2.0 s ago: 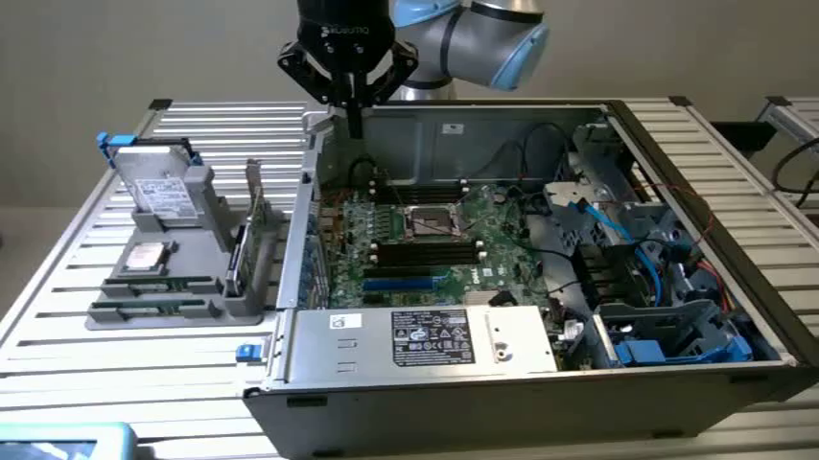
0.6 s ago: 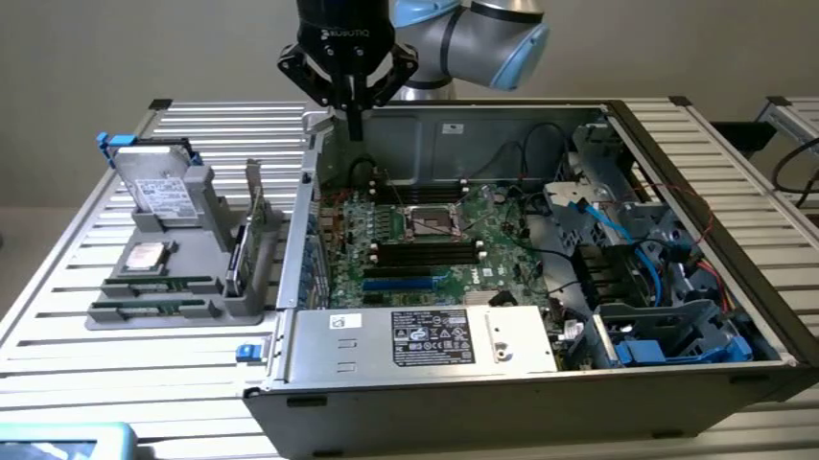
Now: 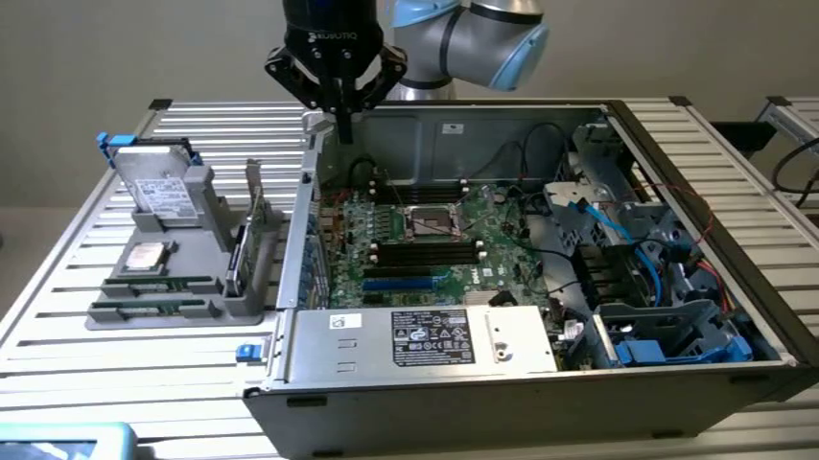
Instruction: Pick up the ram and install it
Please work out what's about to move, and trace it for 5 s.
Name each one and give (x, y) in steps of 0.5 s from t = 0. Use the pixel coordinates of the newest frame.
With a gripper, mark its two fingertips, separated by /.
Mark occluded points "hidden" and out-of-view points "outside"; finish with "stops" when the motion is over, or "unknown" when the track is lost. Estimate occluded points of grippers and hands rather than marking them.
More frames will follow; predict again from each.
gripper: (348, 139)/(347, 139) (334, 142)/(333, 142) (316, 145)/(315, 145) (304, 151)/(304, 151) (297, 161)/(297, 161) (280, 167)/(280, 167) (264, 174)/(264, 174) (251, 182)/(250, 182) (237, 191)/(236, 190) (227, 199)/(227, 199) (214, 206)/(214, 206)

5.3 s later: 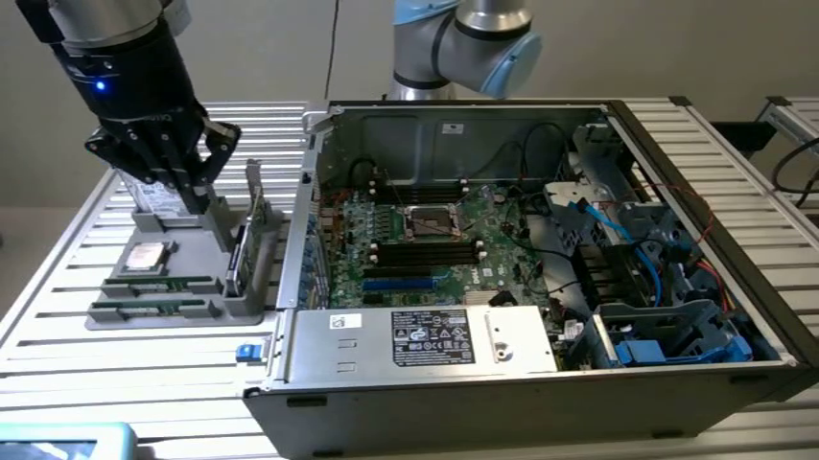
gripper: (202, 209)/(201, 209) (181, 215)/(181, 215) (161, 222)/(160, 222) (142, 228)/(141, 228) (139, 228)/(138, 228) (125, 231)/(124, 231) (114, 232)/(114, 232) stops

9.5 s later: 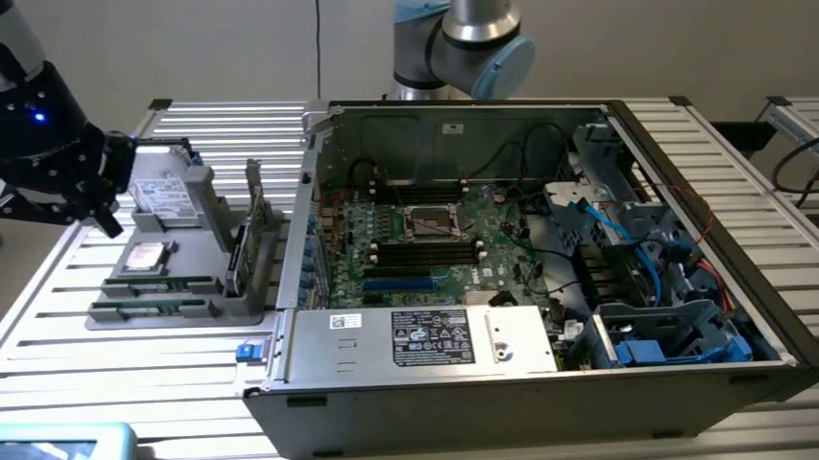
gripper: (112, 233)/(111, 233) (112, 233)/(111, 233) (112, 233)/(111, 234) (111, 234)/(111, 234) (111, 234)/(111, 235) (110, 235)/(110, 236) (110, 237)/(110, 237) (110, 238)/(109, 238) (110, 238)/(109, 238) (112, 235)/(108, 242) (115, 230)/(104, 249)

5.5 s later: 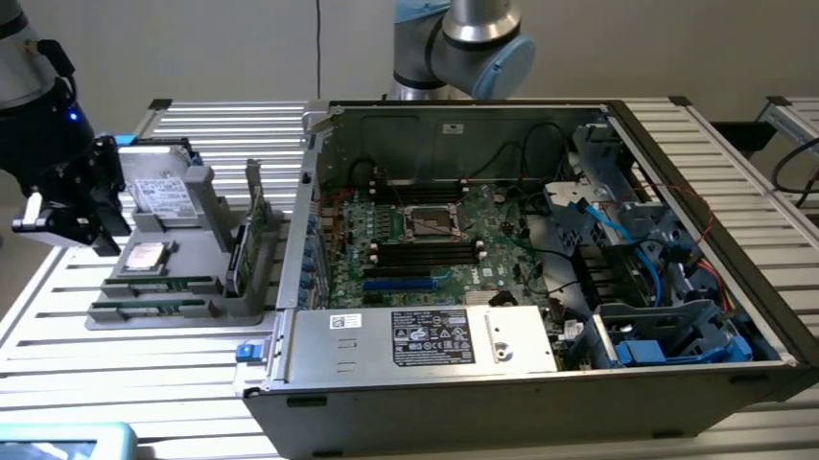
gripper: (120, 236)/(110, 255) (130, 241)/(121, 260) (137, 246)/(128, 265) (139, 254)/(131, 273) (142, 263)/(134, 282) (147, 269)/(139, 288) (152, 275)/(145, 294) (156, 281)/(150, 300) (159, 286)/(153, 305) (162, 291)/(156, 310) (165, 293)/(159, 312)

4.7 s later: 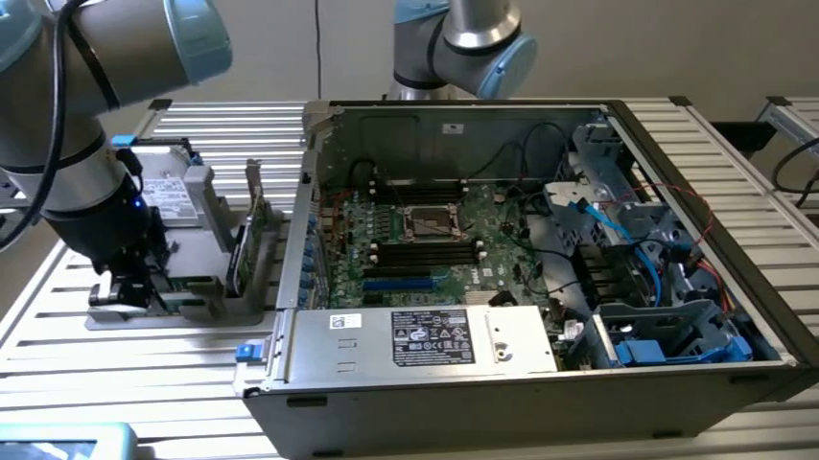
green RAM stick: (154, 308) (154, 308) (154, 308) (154, 308) (154, 308) (154, 308) (153, 306) (150, 302) (142, 293) (133, 283) (128, 277)
gripper: (163, 293)/(157, 312) (166, 294)/(160, 312) (166, 295)/(160, 314) (166, 297)/(160, 315) (166, 298)/(159, 316) (167, 298)/(160, 316) (167, 299)/(161, 315) (162, 304)/(161, 305) (154, 294)/(153, 295) (146, 282)/(145, 284) (138, 271)/(137, 272)

